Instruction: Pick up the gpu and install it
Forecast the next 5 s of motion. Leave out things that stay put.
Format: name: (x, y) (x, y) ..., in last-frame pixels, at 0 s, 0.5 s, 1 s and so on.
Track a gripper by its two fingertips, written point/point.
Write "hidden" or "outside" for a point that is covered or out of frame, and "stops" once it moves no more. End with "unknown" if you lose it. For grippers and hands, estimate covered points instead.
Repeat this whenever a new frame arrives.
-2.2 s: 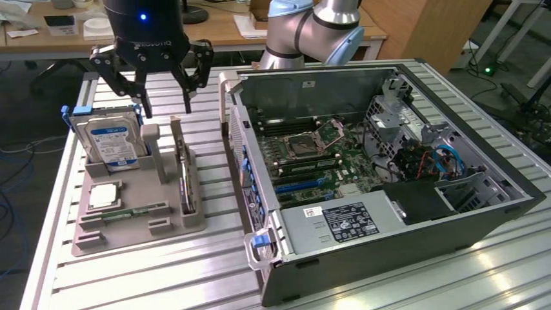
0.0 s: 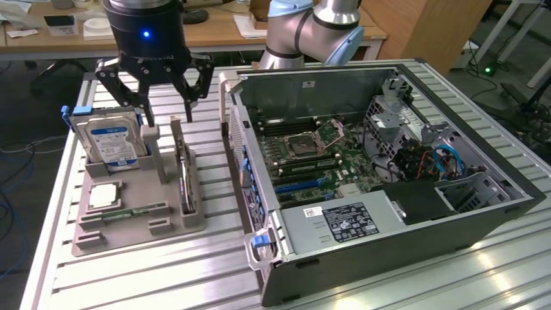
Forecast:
gripper: (188, 120)/(154, 124) (188, 121)/(154, 125) (188, 122)/(154, 126) (188, 123)/(154, 127) (188, 124)/(155, 128) (189, 126)/(155, 130) (189, 128)/(156, 132) (189, 130)/(156, 134) (190, 133)/(157, 136) stops

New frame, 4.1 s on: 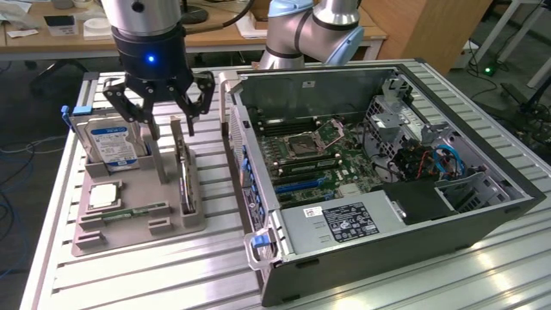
gripper: (190, 133)/(157, 137) (190, 135)/(158, 139) (190, 137)/(158, 140) (191, 138)/(159, 142) (191, 140)/(159, 144) (191, 141)/(159, 145) (191, 142)/(160, 146) stops

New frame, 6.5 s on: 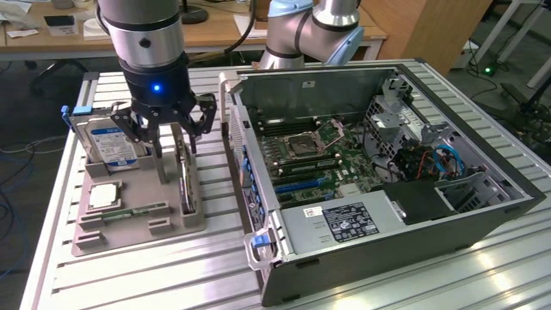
gripper: (192, 150)/(161, 154) (192, 152)/(161, 156) (193, 156)/(162, 160) (193, 158)/(163, 162) (193, 159)/(163, 163) (194, 160)/(163, 164) (194, 161)/(164, 164) (194, 163)/(164, 167) (194, 165)/(165, 169) stops

